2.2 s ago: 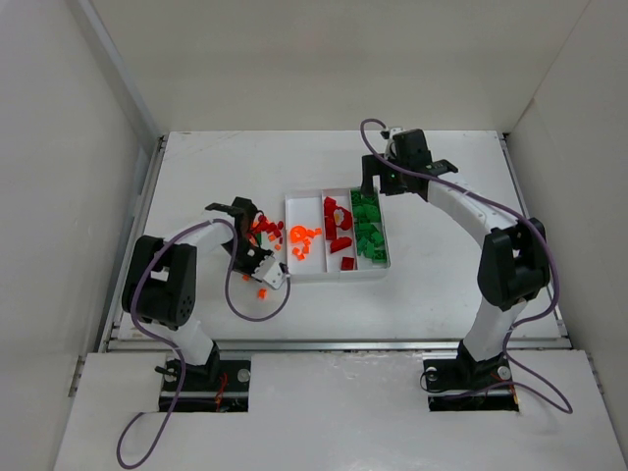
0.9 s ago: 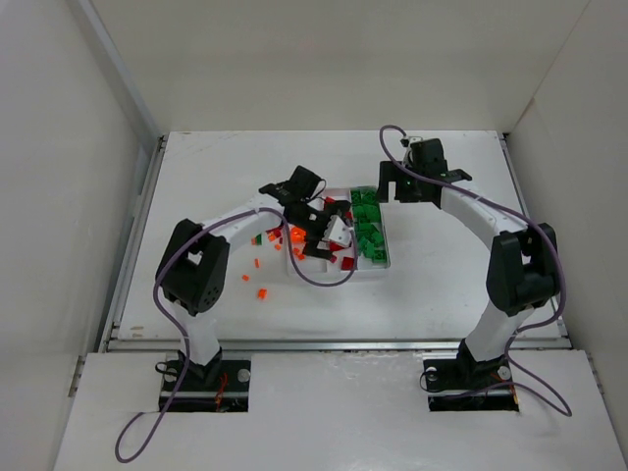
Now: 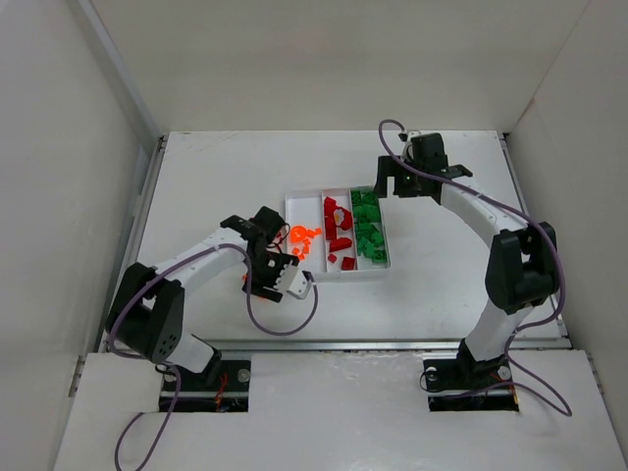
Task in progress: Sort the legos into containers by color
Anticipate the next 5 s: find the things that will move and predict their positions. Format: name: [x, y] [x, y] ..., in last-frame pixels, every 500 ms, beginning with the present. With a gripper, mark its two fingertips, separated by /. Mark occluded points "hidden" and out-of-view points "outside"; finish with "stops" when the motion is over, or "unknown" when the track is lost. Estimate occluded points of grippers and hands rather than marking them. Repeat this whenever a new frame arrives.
square orange lego: [261, 293] hidden hidden hidden hidden hidden [306, 175] [308, 179] [308, 183] [307, 185] [291, 194]
robot's left gripper: [276, 276]/[265, 295] [268, 283]/[257, 294] [263, 287]/[255, 293] [266, 284]/[260, 290] [284, 199]/[283, 208] [305, 166]/[308, 176] [310, 169]/[312, 179] [311, 172]/[313, 183] [312, 177]/[314, 188] [310, 177]/[312, 188] [296, 182]/[299, 192]
robot's right gripper: [375, 192]/[403, 191] [376, 196]/[404, 195] [376, 200]/[405, 199] [376, 200]/[404, 199] [353, 178]/[377, 174] [304, 175]/[308, 168] [307, 182]/[306, 177] [308, 186]/[306, 179] [309, 185]/[308, 183] [311, 183]/[310, 183] [322, 176]/[323, 175]

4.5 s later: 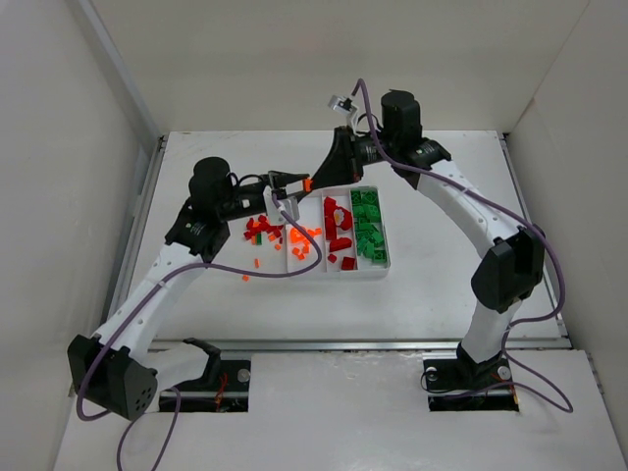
square orange lego: [307, 184] [292, 193] hidden hidden hidden hidden hidden [295, 218] stops
robot's left gripper: [310, 177]/[312, 188] [296, 182]/[299, 192] [276, 202]/[281, 210] [282, 215]/[286, 223] [295, 224]/[301, 242] [269, 193]/[289, 224] [251, 265]/[250, 288] [252, 270]/[244, 284] [248, 270]/[244, 277] [251, 274]/[249, 277] [268, 257]/[267, 260]
robot's right gripper: [311, 183]/[310, 183] [322, 176]/[323, 175] [304, 221]/[306, 220] [302, 216]/[317, 208] [342, 183]/[362, 178] [343, 186]/[365, 180] [338, 192]/[360, 184] [341, 205]/[363, 197] [342, 206]/[364, 197] [342, 206]/[364, 197] [345, 197]/[368, 189]

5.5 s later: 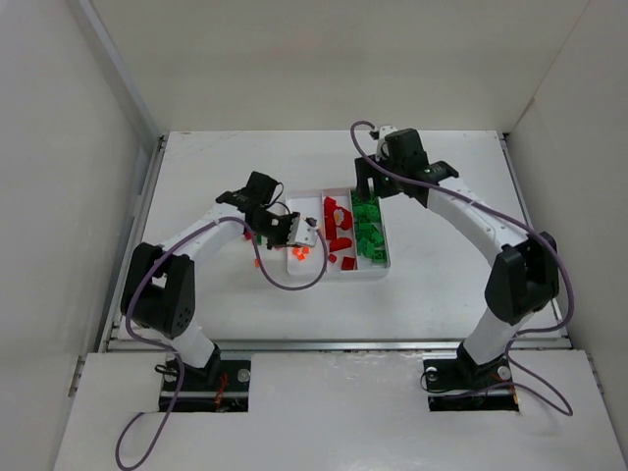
thin orange lego: [256, 263] [256, 263] [256, 263] [256, 263] hidden hidden hidden [316, 219] stops
robot's left gripper: [302, 242]/[301, 246] [293, 203]/[297, 238] [159, 235]/[199, 232] [114, 251]/[151, 227] [113, 253]/[150, 228] [115, 252]/[152, 227] [125, 245]/[164, 226] [182, 221]/[215, 230] [236, 226]/[243, 248] [247, 232]/[252, 243] [246, 235]/[248, 238]
robot's right gripper: [357, 193]/[382, 186] [361, 198]/[387, 190] [273, 203]/[296, 192] [240, 256]/[256, 248] [257, 261]/[262, 258] [262, 257]/[262, 257] [303, 213]/[304, 213] [298, 212]/[319, 205] [337, 171]/[359, 169] [340, 168]/[361, 166] [342, 167]/[363, 165]

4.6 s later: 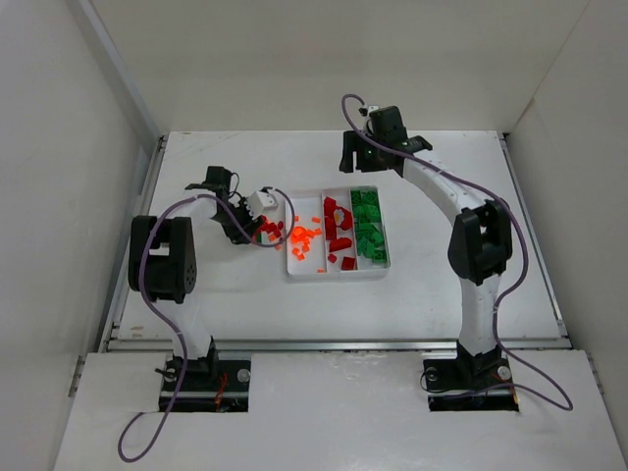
small red lego: hidden hidden [246, 181] [272, 163] hidden hidden hidden hidden hidden hidden hidden
robot's left gripper: [247, 233]/[250, 241] [246, 235]/[248, 238] [245, 180]/[248, 185] [274, 155]/[278, 161] [283, 162]/[287, 168] [282, 163]/[285, 168] [281, 169]/[285, 174] [282, 184]/[286, 189] [266, 199]/[269, 204] [267, 205]/[270, 210] [270, 208]/[273, 213]
robot's right gripper: [341, 168]/[362, 166] [342, 167]/[363, 165] [333, 165]/[352, 160] [287, 140]/[300, 128] [273, 162]/[283, 152] [277, 165]/[282, 162] [281, 169]/[285, 166] [293, 179]/[297, 177] [325, 147]/[329, 146] [332, 179]/[337, 179] [327, 208]/[343, 206]

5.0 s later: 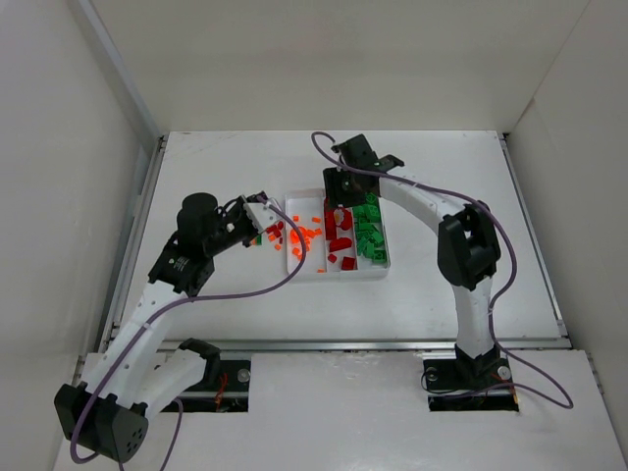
robot's left gripper: [270, 208]/[273, 213] [278, 213]/[280, 218] [322, 214]/[322, 220] [342, 237]/[342, 243] [343, 229]/[339, 255] [275, 194]/[280, 207] [251, 232]/[254, 238] [252, 238]/[261, 244] [254, 239]/[263, 245] [257, 239]/[262, 242] [251, 240]/[256, 245]
robot's right gripper: [327, 208]/[343, 206] [328, 200]/[346, 197] [366, 186]/[385, 185] [370, 195]/[389, 194] [371, 193]/[390, 193] [360, 187]/[380, 184] [356, 185]/[376, 182] [355, 188]/[375, 185] [356, 189]/[376, 185] [356, 186]/[376, 182] [338, 192]/[356, 183]

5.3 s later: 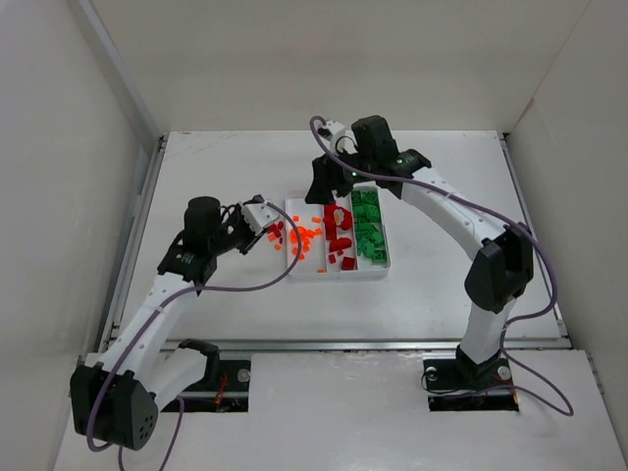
robot's left gripper: [262, 220]/[267, 227] [276, 214]/[280, 221] [280, 208]/[284, 214] [278, 209]/[283, 215] [264, 243]/[269, 249] [262, 274]/[263, 275] [261, 260]/[266, 273] [264, 245]/[265, 257] [270, 233]/[270, 246] [276, 241]/[272, 248] [272, 247]/[269, 254]
robot's right gripper: [306, 199]/[319, 189] [285, 202]/[292, 195] [282, 209]/[286, 206] [282, 209]/[283, 208] [270, 240]/[271, 239] [276, 232]/[277, 231] [323, 201]/[325, 200] [357, 208]/[362, 207] [355, 191]/[366, 188] [357, 180]/[369, 177] [357, 181]/[370, 178]

